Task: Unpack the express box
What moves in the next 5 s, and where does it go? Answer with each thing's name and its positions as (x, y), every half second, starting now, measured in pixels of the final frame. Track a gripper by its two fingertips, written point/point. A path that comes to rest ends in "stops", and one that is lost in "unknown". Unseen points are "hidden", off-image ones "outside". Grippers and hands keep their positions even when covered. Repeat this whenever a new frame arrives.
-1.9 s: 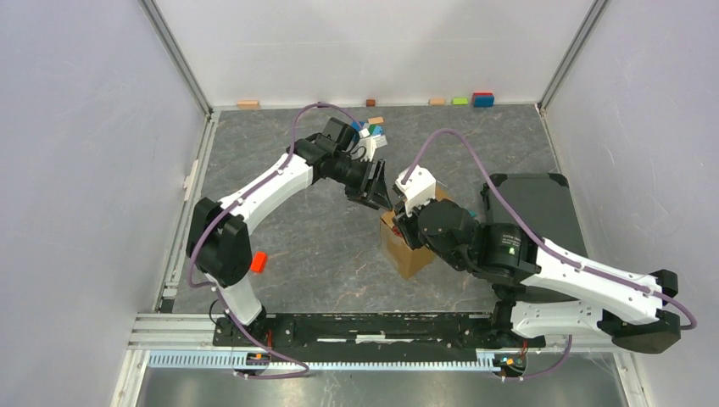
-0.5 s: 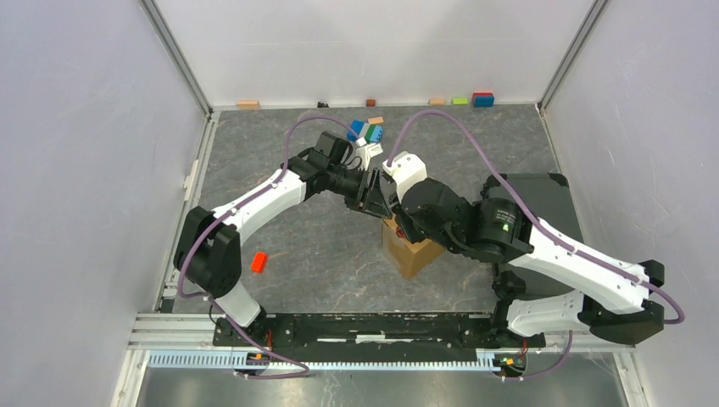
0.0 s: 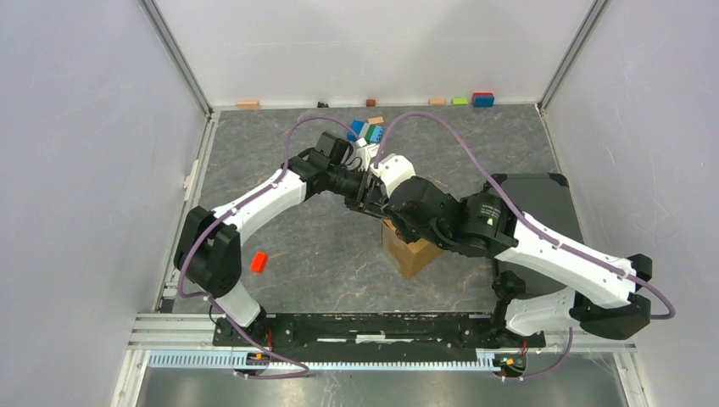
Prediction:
red and black utility knife: (400, 232) (402, 234) (412, 240) (393, 208) (372, 175) (337, 176) (296, 231) (302, 231) stops
robot's left gripper: (382, 215)/(390, 216) (383, 216)/(391, 217) (383, 216)/(391, 216) (383, 191)/(399, 194) (335, 182)/(358, 184) (304, 180)/(330, 180) (301, 182)/(327, 183) (303, 183)/(329, 185) (315, 186)/(339, 189) (355, 224)/(375, 230) (364, 228)/(384, 234)
robot's right gripper: (396, 220)/(401, 216) (398, 222)/(403, 219) (410, 230)/(415, 226) (416, 199)/(421, 196) (410, 126)/(415, 125) (323, 171)/(326, 171) (292, 219)/(295, 218) (298, 207)/(316, 206) (333, 153)/(362, 147) (421, 179)/(455, 174) (453, 183)/(479, 183)

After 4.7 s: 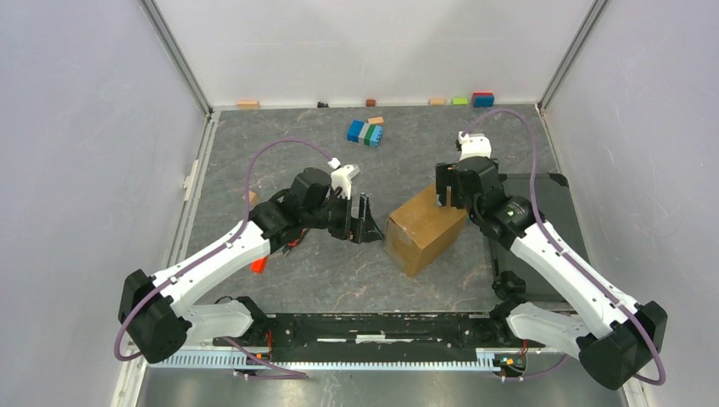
brown cardboard box: (426, 228) (414, 248) (402, 268) (393, 281) (399, 276) (405, 272) (408, 274) (408, 283) (410, 280) (411, 270) (411, 260)
robot's left gripper: (364, 230)/(383, 235) (360, 227)/(381, 232) (346, 232)/(367, 234) (331, 257)/(352, 261) (333, 294)/(351, 306) (349, 279)/(369, 288) (367, 260)/(388, 269) (385, 239)/(408, 249) (350, 251)/(372, 266) (344, 306)/(367, 319) (349, 274)/(372, 275)
robot's right gripper: (443, 188)/(475, 185) (463, 177)/(485, 178) (446, 212)/(465, 211) (432, 203)/(459, 198) (413, 220)/(438, 207) (418, 234)/(438, 221) (430, 221)/(449, 214) (438, 245)/(460, 238) (440, 233)/(468, 226) (431, 219)/(458, 212) (435, 212)/(463, 209)

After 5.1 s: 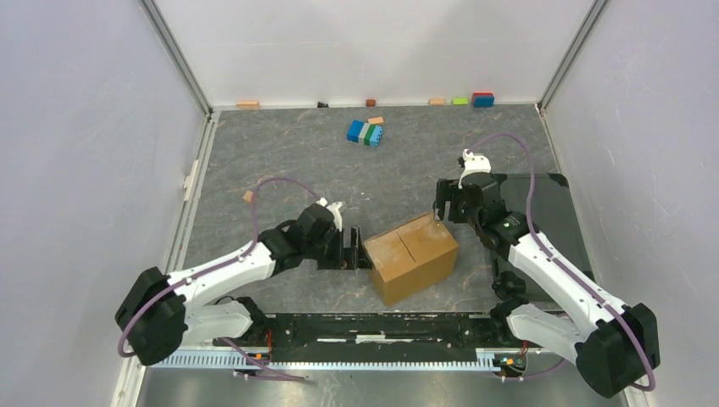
brown cardboard box: (411, 257) (404, 254) (406, 257) (407, 259) (407, 259) (407, 259) (406, 259) (405, 260) (403, 260) (398, 261) (383, 259)
robot's left gripper: (347, 264)/(370, 264) (335, 237)/(358, 234) (342, 237)/(360, 232) (359, 246)/(371, 237) (361, 249)/(374, 239) (363, 249)/(375, 239) (362, 250)/(375, 240) (361, 253)/(374, 243) (359, 255)/(373, 246) (354, 257)/(370, 250) (345, 240)/(364, 234)
robot's right gripper: (433, 206)/(461, 204) (437, 207)/(466, 208) (439, 204)/(468, 203) (423, 215)/(445, 210) (423, 223)/(441, 219) (422, 225)/(438, 222) (423, 225)/(439, 223) (420, 224)/(435, 223) (418, 225)/(431, 225) (427, 227)/(427, 227) (420, 232)/(420, 232)

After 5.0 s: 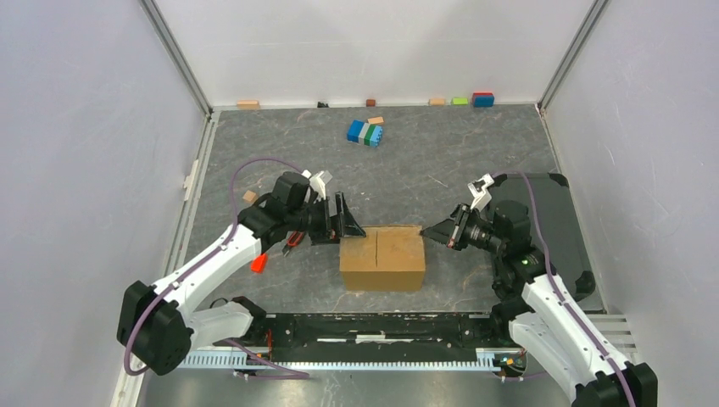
brown cardboard box: (382, 259) (381, 256) (380, 254) (380, 253) (381, 252) (383, 250) (384, 249) (385, 247) (388, 247) stops
robot's left gripper: (344, 239)/(364, 234) (345, 235)/(365, 230) (339, 236)/(357, 230) (340, 234)/(355, 227) (344, 231)/(354, 225) (345, 230)/(352, 226) (347, 229)/(350, 227) (349, 230)/(349, 230) stops
robot's right gripper: (420, 232)/(420, 232) (417, 225)/(417, 225) (422, 232)/(422, 232) (422, 230)/(422, 230) (423, 229)/(423, 229) (423, 228)/(423, 228) (424, 227)/(424, 227) (425, 225)/(425, 225) (426, 218)/(426, 218) (424, 219)/(430, 219) (421, 220)/(433, 219)

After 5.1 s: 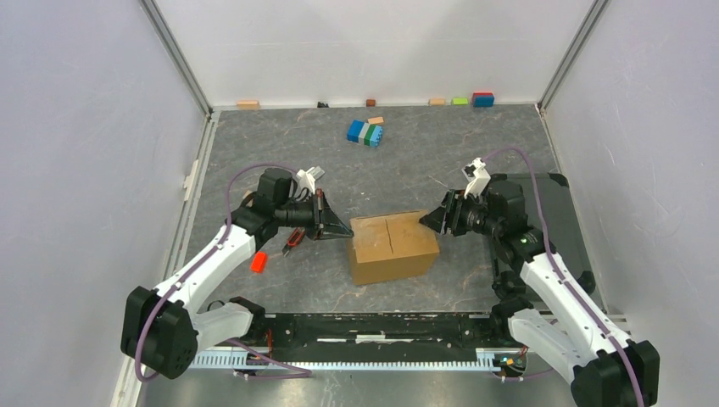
brown cardboard box: (393, 247) (399, 246) (398, 246) (398, 246) (401, 245) (378, 252) stops
robot's left gripper: (353, 233)/(353, 233) (358, 230)/(358, 230) (357, 230)/(358, 229) (356, 231)/(359, 228) (360, 229)/(360, 229) (368, 216)/(368, 216) (358, 204)/(358, 204) (338, 226)/(338, 226) (340, 248)/(340, 248) (340, 248)/(340, 248) (349, 191)/(353, 190)
robot's right gripper: (420, 219)/(432, 218) (417, 220)/(431, 218) (414, 220)/(429, 218) (413, 219)/(428, 217) (414, 217)/(429, 215) (406, 219)/(423, 216) (412, 215)/(433, 210) (426, 255)/(426, 255) (414, 258)/(414, 258) (397, 181)/(399, 181) (407, 240)/(411, 238)

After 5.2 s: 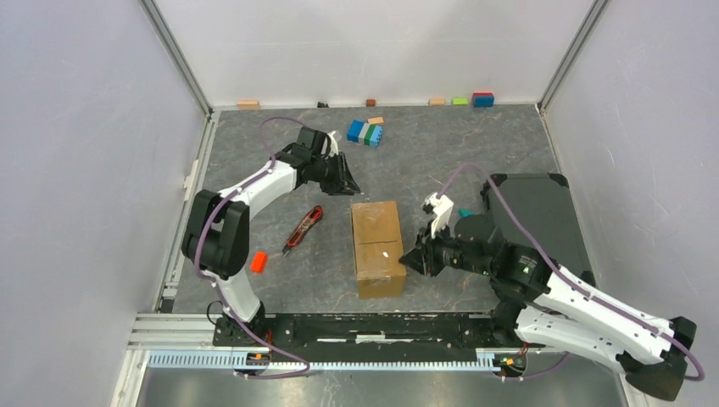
brown cardboard box: (379, 248) (379, 242) (380, 231) stops
robot's left gripper: (356, 192)/(360, 191) (365, 197)/(367, 197) (347, 214)/(348, 214) (337, 205)/(343, 203) (339, 215)/(348, 212) (345, 219)/(352, 217) (346, 221)/(352, 219) (347, 222)/(349, 221) (347, 222)/(347, 222) (347, 222)/(347, 222) (351, 215)/(351, 215)
robot's right gripper: (399, 259)/(402, 256) (391, 285)/(394, 282) (419, 240)/(424, 238) (425, 225)/(447, 221) (419, 215)/(435, 215) (414, 223)/(424, 223) (415, 224)/(423, 224) stops

